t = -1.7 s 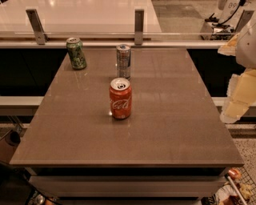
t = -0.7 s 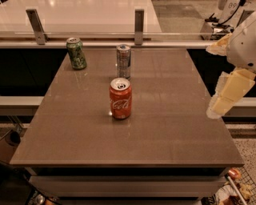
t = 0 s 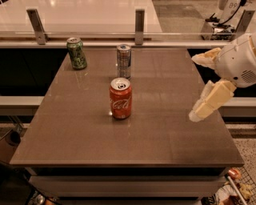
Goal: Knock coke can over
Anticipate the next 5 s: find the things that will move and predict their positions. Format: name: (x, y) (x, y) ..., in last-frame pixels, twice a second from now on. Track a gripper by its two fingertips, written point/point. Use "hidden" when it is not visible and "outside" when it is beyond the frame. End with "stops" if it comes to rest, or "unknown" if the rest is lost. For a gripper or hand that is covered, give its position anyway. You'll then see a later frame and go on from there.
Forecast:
robot gripper: (192, 118)/(192, 58) (177, 115)/(180, 58) (167, 113)/(172, 58) (160, 111)/(166, 58) (151, 112)/(159, 61) (143, 114)/(152, 65) (136, 114)/(145, 68) (133, 115)/(142, 71) (129, 115)/(138, 72) (124, 112)/(132, 75) (120, 106)/(127, 80)

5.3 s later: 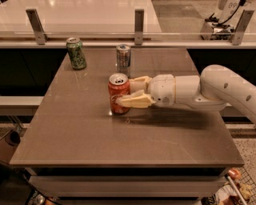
red coke can: (119, 94) (117, 93) (119, 92) (125, 88) (135, 80) (136, 82) (135, 89) (133, 96) (133, 99) (133, 102) (134, 101)
robot gripper: (118, 101)/(125, 84) (116, 101)/(123, 84) (118, 99)/(124, 83) (123, 95)/(129, 79) (134, 88)/(137, 73) (134, 89)/(138, 75) (132, 95)/(136, 81) (129, 103)/(133, 88) (128, 106)/(133, 92) (127, 109)/(134, 92) (127, 113)/(135, 88)

